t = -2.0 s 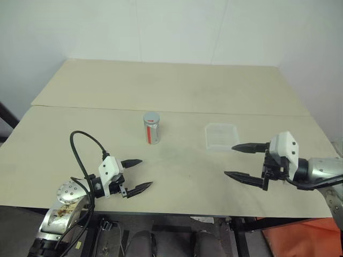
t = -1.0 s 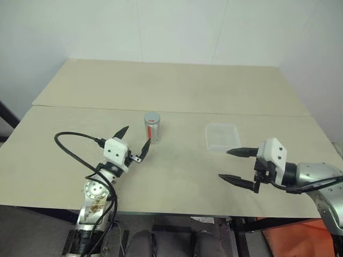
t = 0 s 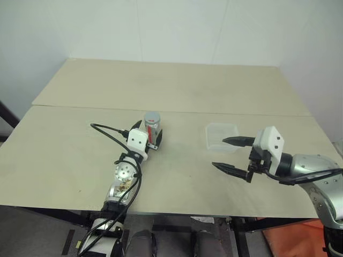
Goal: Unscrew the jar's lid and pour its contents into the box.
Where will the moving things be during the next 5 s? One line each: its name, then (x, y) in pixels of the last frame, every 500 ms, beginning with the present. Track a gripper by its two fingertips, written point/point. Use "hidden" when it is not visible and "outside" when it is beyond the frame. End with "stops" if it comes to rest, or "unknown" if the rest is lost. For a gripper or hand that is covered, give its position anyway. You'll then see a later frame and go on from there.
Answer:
silver jar with red stripe: (152, 130) (151, 129) (160, 128) (171, 135) (174, 139) (175, 138) (176, 138) (178, 143) (183, 150) (185, 153) (188, 153)
grey lid with red arrow: (152, 118) (150, 117) (161, 117) (174, 125) (176, 128) (178, 128) (178, 128) (179, 133) (185, 140) (187, 145) (190, 143)
left gripper: (142, 119)/(162, 128) (143, 123)/(160, 126) (152, 123)/(169, 126) (164, 128)/(178, 138) (167, 132)/(181, 142) (168, 132)/(182, 142) (169, 132)/(183, 142) (171, 137)/(185, 147) (176, 143)/(192, 154) (178, 145)/(194, 156) (181, 145)/(196, 156)
right gripper: (212, 163)/(222, 140) (212, 163)/(222, 141) (189, 146)/(204, 129) (169, 132)/(187, 122) (166, 127)/(185, 117) (166, 127)/(182, 118) (166, 127)/(180, 119) (167, 136)/(178, 124) (176, 147)/(178, 131) (181, 155)/(177, 137) (186, 158)/(182, 133)

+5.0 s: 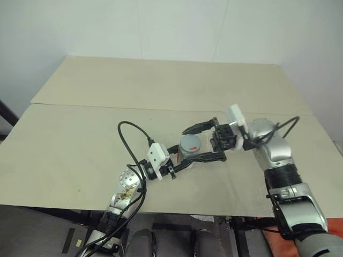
silver jar with red stripe: (188, 153) (184, 149) (183, 145) (184, 145) (184, 145) (185, 146) (185, 147) (184, 148) (190, 148) stops
grey lid with red arrow: (190, 143) (186, 140) (185, 134) (186, 135) (186, 135) (187, 136) (186, 137) (185, 139) (191, 139) (191, 140) (191, 141)
left gripper: (181, 145)/(196, 156) (178, 141)/(193, 150) (176, 137)/(191, 147) (176, 138)/(191, 148) (177, 138)/(192, 148) (178, 139)/(193, 149) (178, 140)/(194, 149) (177, 141)/(194, 150) (182, 141)/(199, 151) (182, 142)/(199, 152) (182, 144)/(198, 155)
right gripper: (186, 158)/(182, 133) (191, 134)/(204, 112) (174, 139)/(194, 125) (171, 136)/(191, 124) (173, 133)/(188, 125) (174, 137)/(186, 126) (177, 143)/(180, 128) (180, 148)/(175, 132) (191, 146)/(185, 123) (192, 142)/(197, 115) (180, 141)/(192, 119)

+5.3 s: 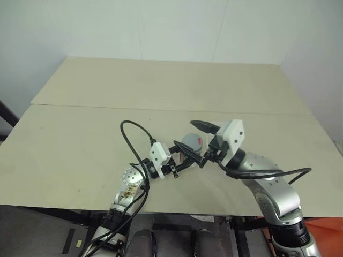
right gripper: (173, 141)/(190, 122) (173, 142)/(190, 124) (181, 147)/(198, 129) (185, 150)/(201, 132) (180, 149)/(195, 130) (174, 148)/(189, 128) (177, 147)/(193, 128) (191, 148)/(207, 129) (199, 149)/(216, 131) (194, 156)/(206, 133) (184, 153)/(196, 132)

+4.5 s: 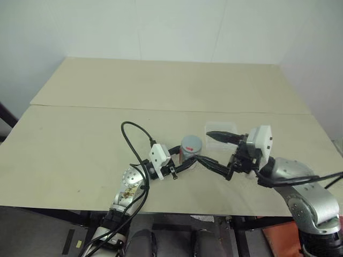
silver jar with red stripe: (190, 153) (190, 153) (190, 153) (189, 153) (189, 152) (189, 150) (191, 137) (211, 110) (221, 109) (220, 106) (206, 100)
grey lid with red arrow: (191, 144) (191, 144) (191, 144) (191, 142) (214, 159) (237, 175) (240, 178) (243, 180) stops
left gripper: (182, 146)/(199, 156) (182, 146)/(198, 157) (182, 146)/(198, 158) (182, 146)/(198, 157) (182, 144)/(198, 155) (182, 143)/(198, 153) (184, 130)/(199, 140) (209, 100)/(214, 110) (224, 104)/(230, 108) (223, 99)/(227, 107) (202, 91)/(212, 103)
right gripper: (194, 156)/(206, 133) (184, 153)/(196, 132) (178, 151)/(189, 131) (178, 146)/(188, 131) (201, 160)/(212, 149) (224, 174)/(237, 166) (229, 166)/(249, 158) (226, 154)/(247, 146) (229, 159)/(251, 152) (232, 161)/(255, 155) (230, 160)/(253, 153)

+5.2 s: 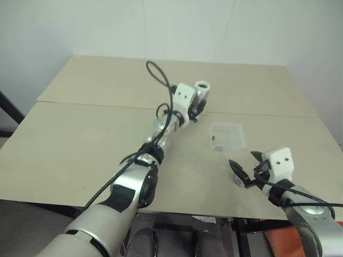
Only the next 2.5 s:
silver jar with red stripe: (199, 97) (186, 120) (183, 122) stops
left gripper: (190, 89)/(206, 101) (180, 114)/(194, 119) (171, 118)/(192, 126) (157, 126)/(175, 138) (129, 141)/(142, 163) (106, 146)/(120, 169)
right gripper: (228, 159)/(250, 152) (226, 160)/(247, 153) (226, 160)/(247, 152) (224, 161)/(244, 153) (238, 173)/(251, 154) (253, 172)/(263, 149)

